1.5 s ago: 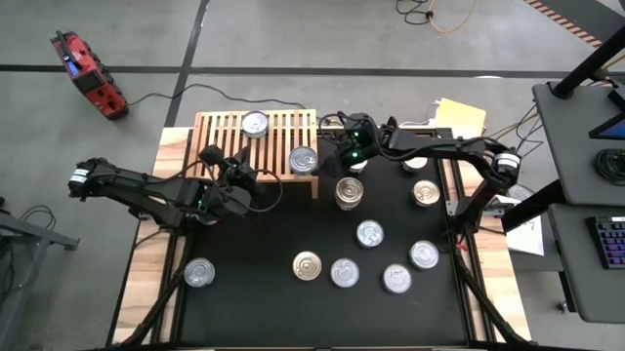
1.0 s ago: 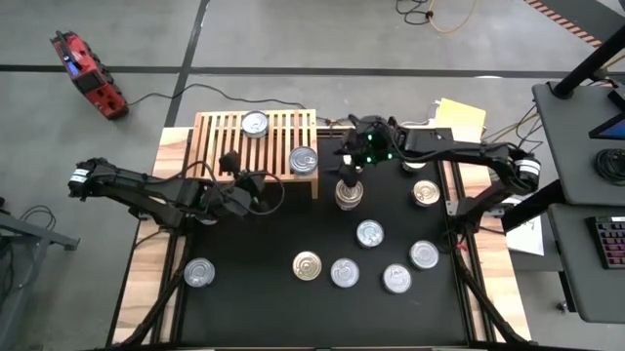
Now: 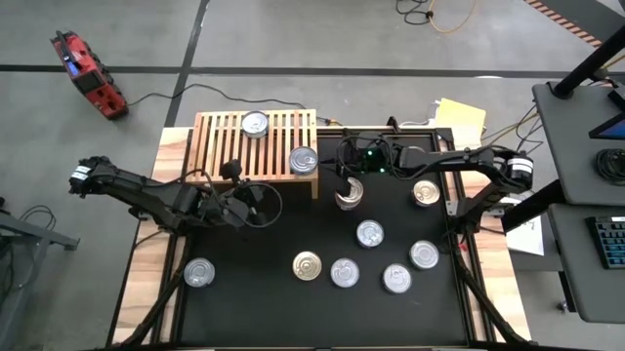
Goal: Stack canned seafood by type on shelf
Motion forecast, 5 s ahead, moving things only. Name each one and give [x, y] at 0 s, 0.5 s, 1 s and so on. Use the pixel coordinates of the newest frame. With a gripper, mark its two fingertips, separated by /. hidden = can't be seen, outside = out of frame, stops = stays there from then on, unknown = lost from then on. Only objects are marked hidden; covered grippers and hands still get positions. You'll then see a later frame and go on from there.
left gripper: [263, 186]/[265, 189] [265, 186]/[267, 189] [268, 185]/[270, 189] [272, 197]/[274, 202] [279, 226]/[280, 235] [290, 250]/[288, 264] [293, 256]/[288, 276] [295, 258]/[291, 279] [297, 260]/[293, 280] stops
right gripper: [319, 162]/[320, 166] [333, 166]/[334, 170] [346, 171]/[347, 175] [359, 187]/[360, 190] [365, 215]/[366, 219] [347, 227]/[348, 231] [334, 237]/[335, 240] [331, 245]/[332, 248] [328, 249]/[329, 252] stops

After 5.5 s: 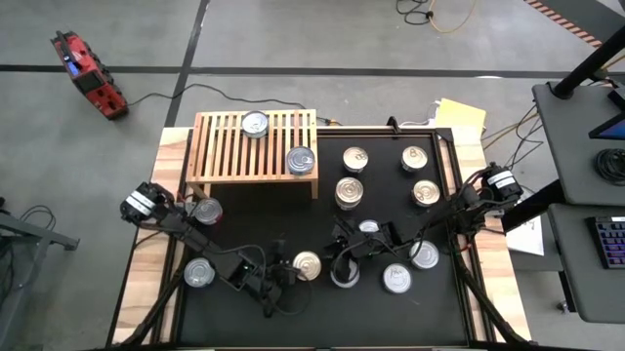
gold-lidded can with colorful label: [307, 265] [303, 267] [300, 268] [298, 269] [295, 271] stops
left gripper: [299, 267]/[295, 275] [296, 271]/[292, 274] [293, 274]/[289, 273] [291, 275]/[287, 272] [288, 278]/[286, 271] [287, 279]/[284, 271] stops
right gripper: [323, 247]/[324, 250] [322, 247]/[324, 251] [319, 250]/[322, 257] [315, 253]/[320, 263] [309, 256]/[316, 270] [303, 258]/[310, 275] [304, 256]/[312, 274] [305, 255]/[312, 275] [303, 254]/[309, 276] stops

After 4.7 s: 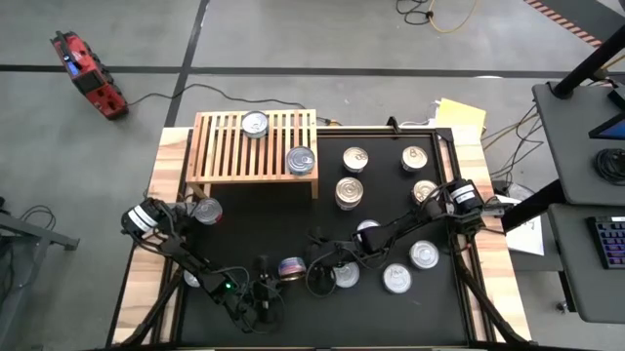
gold-lidded can with colorful label: [292, 269] [292, 268] [292, 267] [292, 266] [290, 265] [288, 263] [288, 263] [305, 248] [314, 237] [318, 217] [317, 205]
left gripper: [287, 280]/[283, 267] [287, 279]/[283, 266] [288, 278]/[283, 265] [288, 277]/[283, 264] [288, 275]/[282, 263] [287, 275]/[281, 261] [286, 278]/[275, 259] [283, 275]/[274, 265] [291, 248]/[283, 248] [296, 229]/[291, 236] [300, 218]/[296, 230]
right gripper: [301, 253]/[306, 278] [299, 253]/[304, 278] [298, 253]/[302, 277] [296, 253]/[300, 277] [294, 253]/[298, 276] [292, 254]/[296, 274] [292, 254]/[294, 272] [310, 243]/[311, 256] [319, 232]/[321, 242] [325, 216]/[325, 219] [325, 208]/[322, 205]

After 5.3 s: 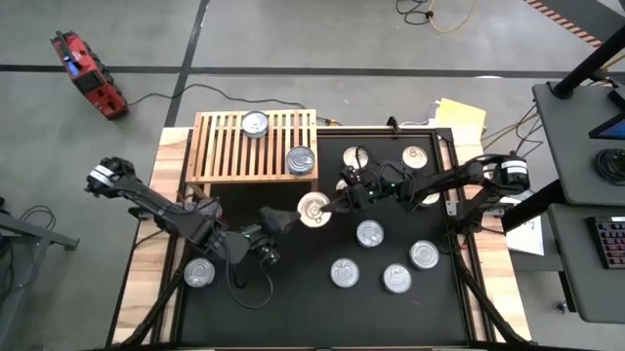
gold-lidded can with colorful label: [314, 210] [304, 215] [295, 214] [288, 207] [278, 199] [261, 183] [246, 170] [235, 163] [223, 157] stops
left gripper: [301, 214]/[296, 226] [304, 215]/[298, 226] [302, 213]/[298, 223] [295, 205]/[293, 216] [283, 195]/[285, 207] [263, 175]/[268, 190] [249, 163]/[254, 178] [239, 160]/[242, 172] [228, 156]/[230, 167] [224, 151]/[226, 164] [224, 152]/[226, 165]
right gripper: [322, 212]/[319, 209] [311, 217]/[308, 214] [304, 218]/[301, 213] [304, 217]/[302, 209] [312, 226]/[306, 218] [332, 236]/[316, 228] [337, 221]/[326, 209] [336, 212]/[330, 196] stops

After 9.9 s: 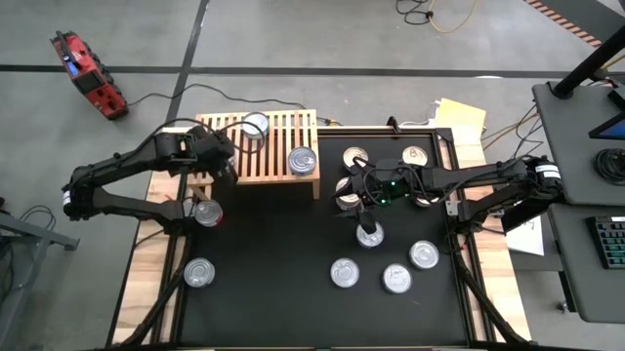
left gripper: [220, 142]/[226, 168] [220, 142]/[226, 168] [220, 142]/[226, 168] [220, 142]/[226, 168] [220, 142]/[226, 168] [223, 141]/[228, 166] [226, 140]/[229, 165] [228, 139]/[228, 164] [229, 137]/[229, 162] [235, 134]/[234, 159] [241, 130]/[238, 155]

